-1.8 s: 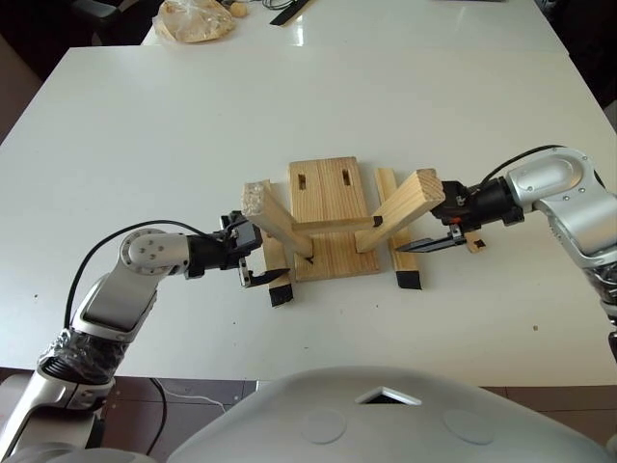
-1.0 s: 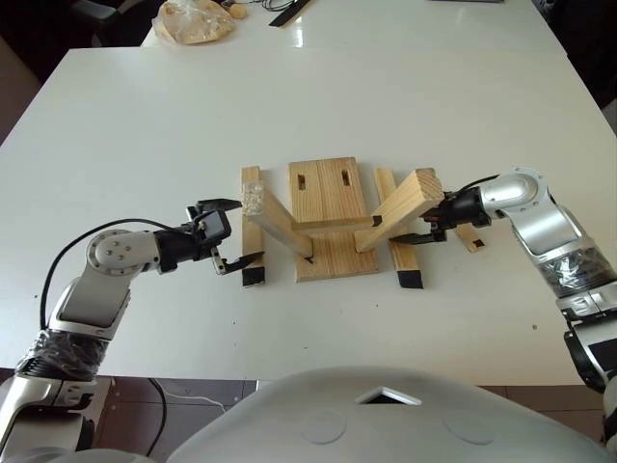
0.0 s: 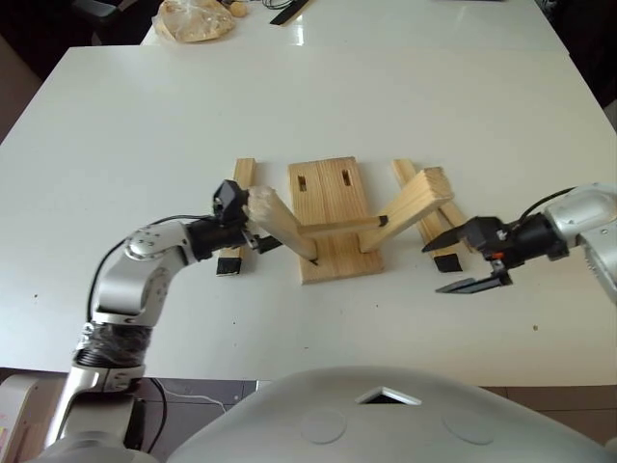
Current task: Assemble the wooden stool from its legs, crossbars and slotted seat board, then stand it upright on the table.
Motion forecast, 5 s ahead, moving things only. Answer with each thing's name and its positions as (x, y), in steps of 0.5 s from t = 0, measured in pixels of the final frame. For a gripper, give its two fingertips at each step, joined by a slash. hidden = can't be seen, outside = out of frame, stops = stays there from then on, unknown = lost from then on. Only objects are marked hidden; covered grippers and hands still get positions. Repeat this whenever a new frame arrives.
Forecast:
wooden stool seat with attached legs: (337, 218) (356, 234) (337, 230) (333, 227) (318, 217) (329, 212) (340, 207) (337, 208) stops
slotted wooden leg with black tip: (238, 214) (236, 214) (229, 214) (228, 214) (224, 215) (227, 214) (229, 212) (226, 214) stops
short wooden crossbar: (457, 221) (457, 221) (457, 221) (457, 221) (457, 221) (460, 222) (462, 223) (458, 221) (455, 221) (462, 202) (431, 123)
left gripper: (274, 196)/(296, 237) (325, 219)/(349, 264) (290, 185)/(315, 230) (263, 153)/(290, 193) (264, 159)/(288, 202) (230, 154)/(265, 196) (197, 149)/(241, 189) (206, 172)/(252, 206) (220, 187)/(265, 216) (216, 158)/(266, 189) (285, 101)/(326, 156)
right gripper: (421, 251)/(435, 291) (399, 251)/(406, 292) (388, 217)/(397, 256) (390, 233)/(392, 270) (384, 197)/(373, 229) (422, 174)/(404, 205) (461, 150)/(435, 180) (474, 207)/(449, 230) (473, 230)/(454, 245) (478, 212)/(465, 223) (459, 153)/(453, 177)

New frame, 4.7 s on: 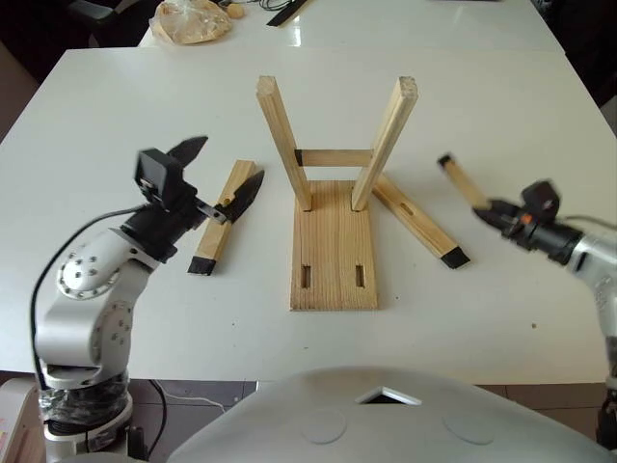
slotted wooden leg with black tip: (225, 215) (225, 215) (225, 215) (225, 215) (225, 215) (225, 215) (234, 217) (244, 219) (244, 220) (248, 227) (259, 241)
short wooden crossbar: (468, 188) (407, 79) (377, 126) (348, 173) (249, 185) (151, 197) (165, 200) (202, 198) (212, 191) (222, 202) (232, 214)
left gripper: (208, 137)/(264, 170) (336, 77)/(367, 147) (350, 109)/(370, 159) (364, 140)/(372, 171) (262, 160)/(272, 183) (159, 180)/(172, 195) (174, 184)/(185, 200) (212, 182)/(220, 199) (223, 177)/(229, 194) (233, 188)/(238, 206) (244, 200)/(248, 218)
right gripper: (485, 201)/(472, 210) (442, 122)/(440, 154) (415, 151)/(416, 182) (388, 180)/(391, 209) (389, 185)/(389, 214) (390, 190)/(387, 219) (391, 195)/(389, 224) (391, 199)/(389, 228) (388, 204)/(386, 231) (385, 208)/(383, 235) (382, 208)/(380, 235)

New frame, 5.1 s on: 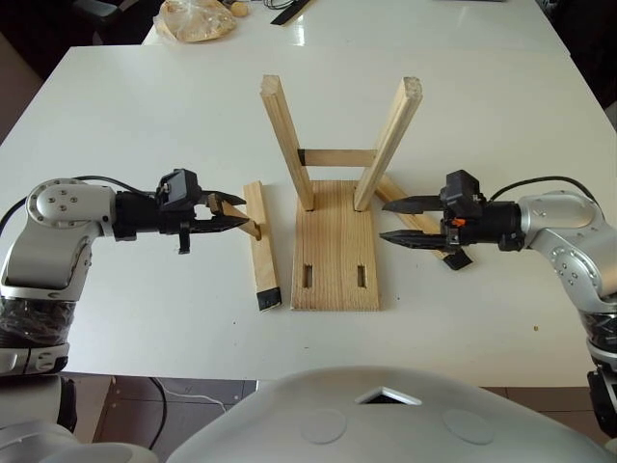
slotted wooden leg with black tip: (261, 244) (264, 249) (265, 250) (269, 246) (271, 245) (272, 244) (272, 241) (280, 246) (288, 255) (270, 265) (252, 265)
short wooden crossbar: (234, 216) (237, 219) (239, 219) (244, 218) (247, 214) (248, 209) (255, 215) (262, 217) (268, 228) (236, 242) (221, 241)
left gripper: (247, 202)/(250, 220) (250, 205)/(253, 223) (252, 205)/(255, 224) (258, 206)/(260, 224) (260, 202)/(263, 219) (260, 197)/(264, 214) (270, 206)/(272, 224) (278, 206)/(280, 224) (281, 219)/(283, 236) (243, 233)/(244, 252) (229, 232)/(229, 250)
right gripper: (382, 208)/(379, 235) (380, 210)/(377, 237) (379, 213)/(376, 239) (377, 218)/(374, 244) (376, 221)/(373, 247) (374, 223)/(371, 249) (371, 223)/(368, 249) (368, 229)/(365, 255) (368, 228)/(366, 254) (374, 223)/(371, 249) (375, 225)/(371, 250)

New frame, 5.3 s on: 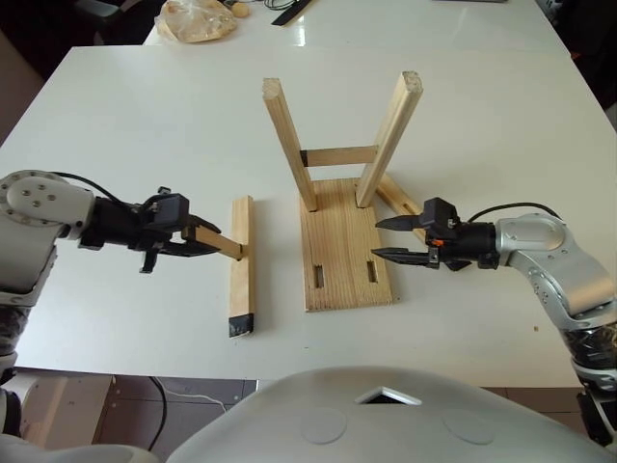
slotted wooden leg with black tip: (242, 264) (263, 262) (264, 264) (264, 265) (264, 266) (264, 266) (264, 266) (264, 266) (255, 260) (239, 251) (239, 251)
short wooden crossbar: (213, 240) (247, 235) (248, 237) (246, 240) (245, 241) (245, 241) (248, 240) (252, 239) (246, 231) (229, 222) (228, 221)
left gripper: (222, 231)/(221, 250) (235, 224)/(237, 250) (231, 197)/(242, 228) (225, 169)/(247, 205) (235, 151)/(261, 185) (258, 142)/(284, 168) (279, 136)/(306, 179) (296, 219)/(318, 267) (277, 281)/(295, 316) (220, 240)/(244, 275) (208, 243)/(237, 273)
right gripper: (375, 226)/(370, 251) (372, 225)/(368, 250) (377, 223)/(373, 248) (382, 222)/(378, 247) (384, 220)/(380, 245) (383, 217)/(379, 242) (382, 218)/(379, 243) (384, 218)/(381, 243) stops

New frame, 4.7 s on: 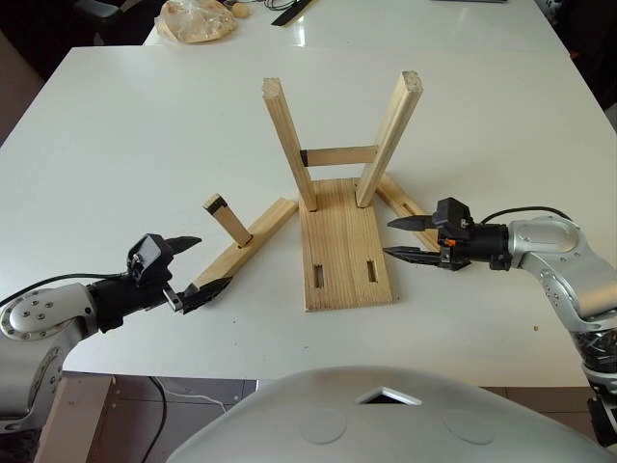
slotted wooden leg with black tip: (239, 251) (239, 251) (234, 245) (299, 190) (364, 136) (393, 121) (398, 131) (409, 144) (415, 182) (420, 219) (415, 233)
short wooden crossbar: (228, 221) (228, 221) (222, 214) (224, 151) (226, 89) (240, 86) (263, 120) (297, 141) (322, 184) (346, 228) (349, 244)
left gripper: (202, 239)/(233, 277) (213, 247)/(241, 270) (219, 245)/(239, 258) (256, 206)/(279, 233) (294, 166)/(319, 208) (314, 159)/(339, 204) (323, 169)/(345, 209) (318, 185)/(336, 227) (300, 207)/(322, 250) (283, 229)/(307, 274) (275, 236)/(300, 282)
right gripper: (387, 225)/(383, 250) (386, 219)/(382, 244) (386, 219)/(382, 244) (370, 169)/(380, 216) (355, 118)/(378, 188) (345, 113)/(365, 177) (345, 135)/(355, 181) (362, 150)/(371, 188) (376, 182)/(386, 217) (391, 215)/(402, 247) (391, 226)/(401, 256)

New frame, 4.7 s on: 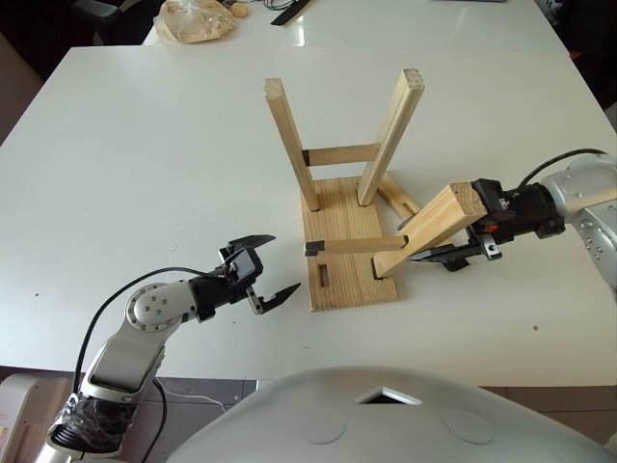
wooden stool seat with attached legs: (345, 205) (337, 202) (329, 198) (328, 193) stops
slotted wooden leg with black tip: (422, 234) (411, 231) (399, 229) (401, 223) (409, 223) stops
slotted wooden leg with black tip: (417, 219) (416, 218) (415, 218) (415, 218) (415, 218) (415, 218) (416, 218) (421, 212) (436, 193) (458, 111) (415, 29)
short wooden crossbar: (356, 245) (345, 243) (335, 241) (336, 236) (344, 235) stops
left gripper: (276, 237)/(301, 284) (274, 235)/(299, 280) (272, 232)/(297, 277) (271, 226)/(297, 270) (270, 217)/(295, 260) (259, 200)/(292, 239) (251, 189)/(292, 221) (242, 188)/(286, 216) (208, 167)/(259, 188) (210, 103)/(271, 133) (283, 25)/(347, 93)
right gripper: (397, 228)/(408, 258) (387, 225)/(396, 255) (376, 222)/(384, 252) (374, 222)/(378, 254) (388, 225)/(389, 260) (431, 219)/(425, 257) (445, 223)/(428, 257) (448, 220)/(431, 244) (466, 201)/(449, 217) (487, 122)/(464, 137) (469, 55)/(445, 81)

